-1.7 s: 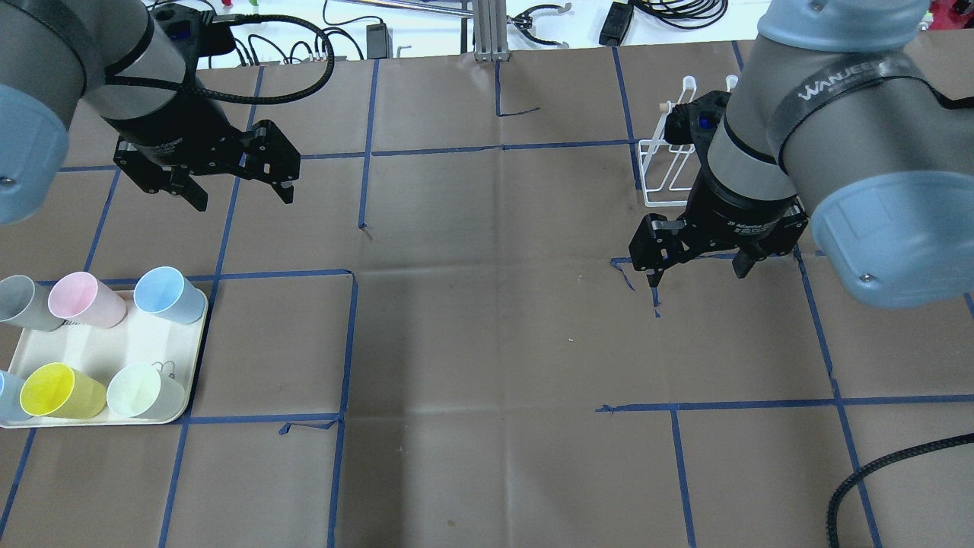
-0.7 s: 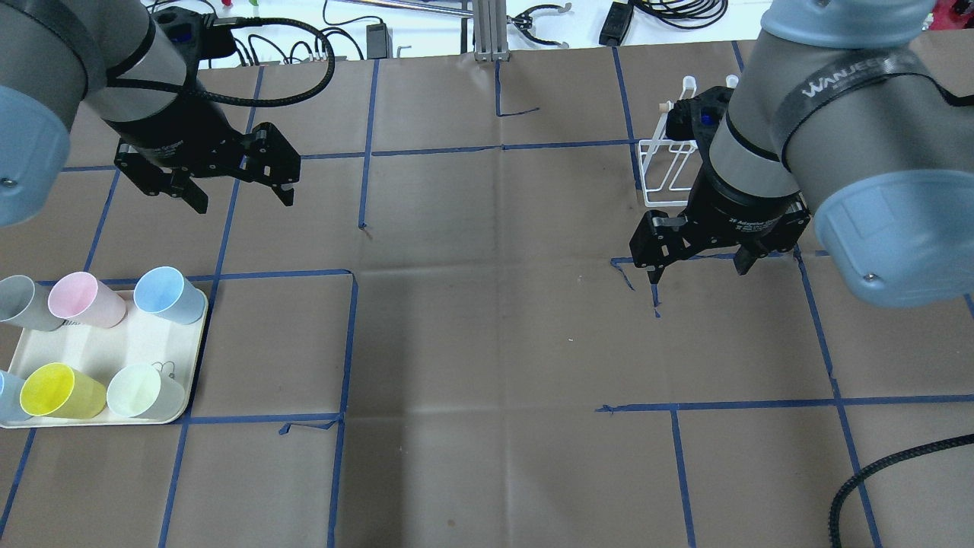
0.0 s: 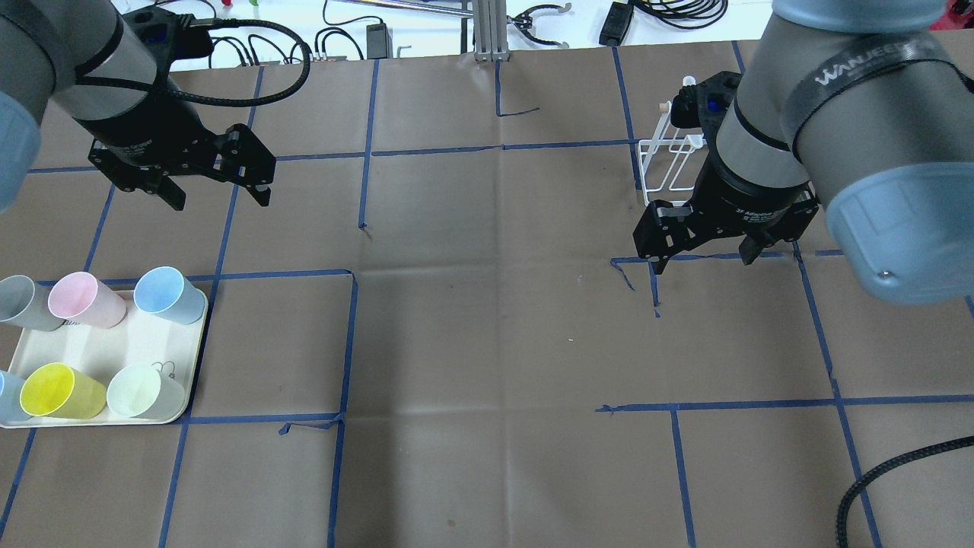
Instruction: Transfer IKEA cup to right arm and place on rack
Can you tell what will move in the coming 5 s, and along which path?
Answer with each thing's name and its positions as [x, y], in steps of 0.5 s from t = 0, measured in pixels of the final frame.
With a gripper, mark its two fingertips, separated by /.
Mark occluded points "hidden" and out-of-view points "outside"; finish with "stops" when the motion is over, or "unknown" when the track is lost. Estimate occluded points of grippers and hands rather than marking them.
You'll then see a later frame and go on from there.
light blue cup: [169, 297] [169, 297] [169, 297] [169, 297] [169, 297] [169, 297] [170, 299] [170, 299] [153, 284] [119, 232] [118, 155]
robot's left gripper: [184, 204]/[262, 200] [102, 229]/[177, 229] [57, 256]/[127, 255] [93, 259]/[156, 259] [136, 283]/[193, 283] [155, 295]/[208, 294] [162, 304]/[214, 303] [180, 305]/[200, 304] [179, 292]/[181, 292] [136, 234]/[138, 234] [123, 145]/[125, 145]

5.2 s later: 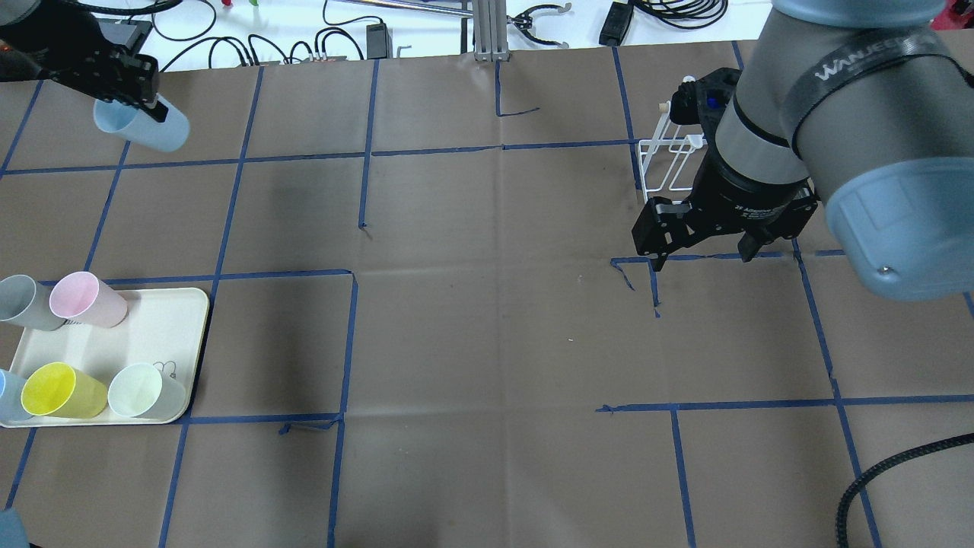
light blue cup: [142, 122] [249, 83] [329, 66] [386, 67] [448, 85] [478, 100] [482, 113] [483, 114] [487, 116] stops
robot's left gripper: [159, 116]/[161, 116] [264, 74]/[265, 74] [360, 64]/[362, 64] [404, 73]/[406, 73] [465, 95]/[467, 95] [489, 111]/[490, 112] [492, 127]/[493, 128] [492, 128]/[494, 128] [496, 129]/[498, 130] stops
robot's right gripper: [657, 264]/[737, 256] [656, 265]/[736, 257] [652, 240]/[732, 235] [606, 163]/[678, 177] [554, 145]/[613, 181] [537, 139]/[573, 194] [541, 129]/[558, 194] [526, 126]/[540, 189] [516, 89]/[522, 160] [503, 79]/[509, 149] [501, 81]/[507, 150]

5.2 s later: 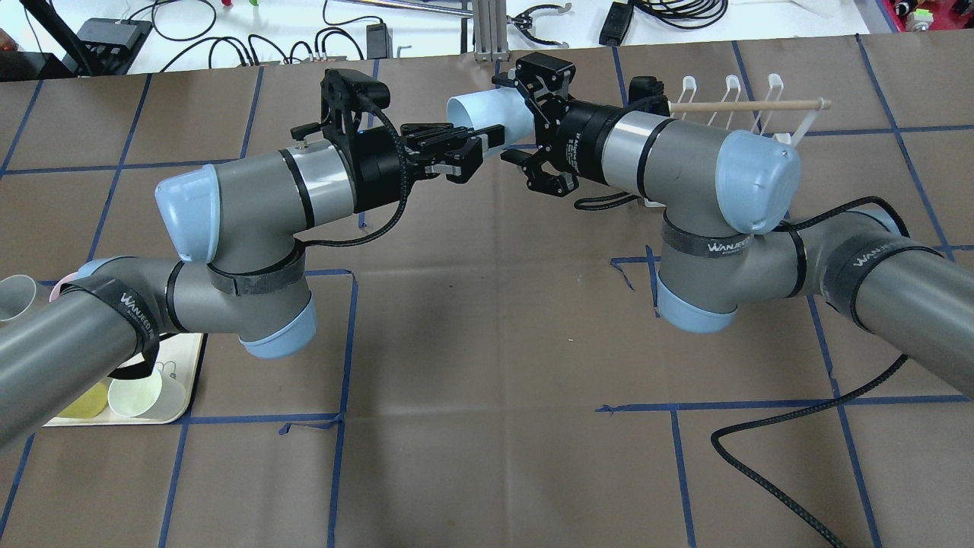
light blue cup: [492, 117] [491, 118] [489, 121] [489, 120] [491, 120] [532, 101] [620, 67] [679, 33] [700, 27] [711, 31] [701, 43]
robot's left gripper: [501, 131]/[503, 132] [501, 131]/[503, 132] [501, 130]/[503, 131] [488, 119]/[509, 128] [441, 108]/[486, 120] [373, 106]/[417, 108] [293, 112]/[343, 93] [219, 143]/[283, 117] [181, 184]/[258, 164] [196, 197]/[275, 187] [185, 213]/[263, 208]
robot's right gripper: [498, 81]/[505, 150] [495, 80]/[502, 149] [491, 89]/[496, 139] [491, 88]/[496, 138] [492, 86]/[498, 136] [529, 67]/[549, 104] [605, 42]/[642, 54] [658, 17]/[701, 12] [679, 23]/[722, 18] [688, 23]/[730, 19] [679, 30]/[720, 26]

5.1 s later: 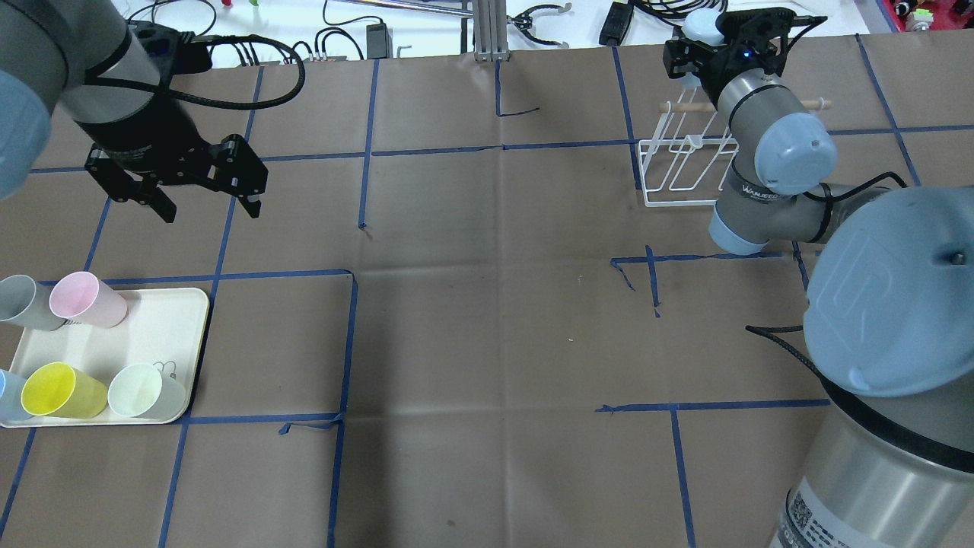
light blue cup: [700, 44] [693, 65] [684, 106] stops
off-white cup: [146, 393] [146, 393] [146, 393] [146, 393] [146, 393] [146, 393] [146, 393] [143, 394] [122, 381] [82, 328] [91, 214]
robot's left gripper: [175, 217]/[252, 212] [74, 273]/[147, 270] [35, 341]/[107, 339] [66, 360]/[134, 358] [114, 382]/[176, 380] [132, 393]/[191, 391] [124, 398]/[182, 397] [141, 400]/[172, 400] [148, 391]/[150, 391] [95, 331]/[97, 331] [82, 212]/[84, 212]
robot's right gripper: [678, 32]/[719, 28] [672, 45]/[713, 42] [663, 55]/[717, 54] [665, 41]/[720, 40] [643, 0]/outside outside outside outside/[577, 5] outside/[572, 18] outside/[562, 35] [519, 13]/[545, 73]

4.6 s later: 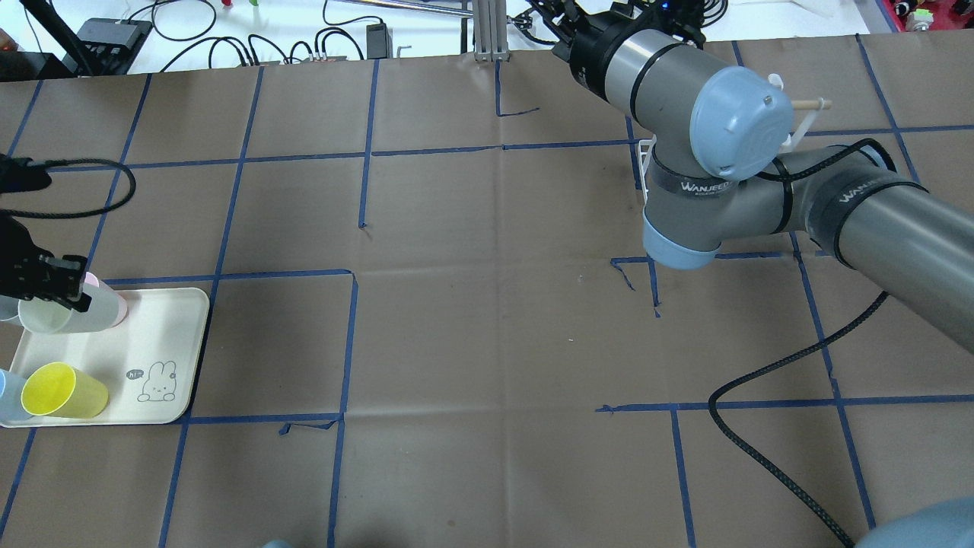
off-white cup: [68, 307] [100, 179] [159, 92] [218, 45] [293, 40] [373, 41] [438, 59] [473, 88] [478, 96] stops
robot's left gripper: [83, 304]/[85, 303] [97, 176]/[98, 175] [159, 81]/[160, 81] [211, 46]/[212, 46] [296, 58]/[297, 58] [376, 52]/[377, 52] [456, 83]/[457, 83] [476, 108]/[477, 108] [481, 115]/[483, 115] stops
robot's right gripper: outside/[556, 45] [515, 21]/[540, 82] [510, 36]/[528, 99] [514, 37]/[524, 103] [514, 39]/[525, 105] [516, 42]/[526, 107] [514, 50]/[524, 114] [510, 50]/[520, 112] [507, 53]/[517, 114] [500, 49]/[511, 110] [485, 52]/[498, 113]

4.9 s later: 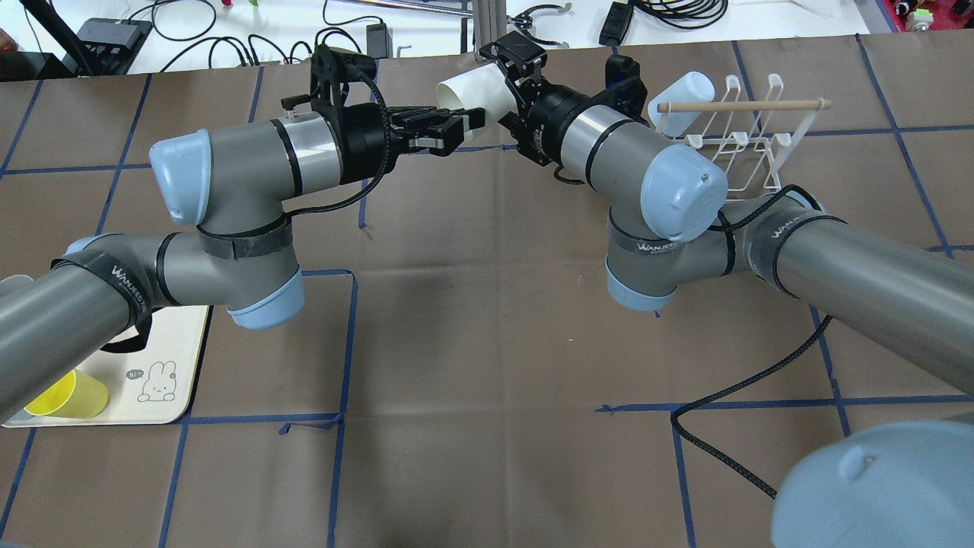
off-white cup: [479, 96] [479, 96] [476, 93] [477, 91] [479, 92] [481, 93] [525, 78] [582, 60] [668, 38] [749, 18] [803, 5]
robot's left gripper: [482, 115]/[483, 115] [482, 114]/[483, 115] [482, 114]/[483, 114] [480, 110]/[482, 111] [461, 101]/[486, 107] [408, 107]/[450, 114] [336, 136]/[378, 134] [272, 136]/[321, 113] [214, 153]/[276, 124] [196, 135]/[273, 121] [204, 166]/[282, 156]
robot's right gripper: [487, 51]/[500, 112] [482, 55]/[495, 113] [478, 56]/[488, 100] [478, 54]/[488, 98] [478, 54]/[488, 98] [481, 55]/[490, 98] [520, 35]/[532, 76] [576, 21]/[603, 45] [652, 4]/[690, 11] outside outside

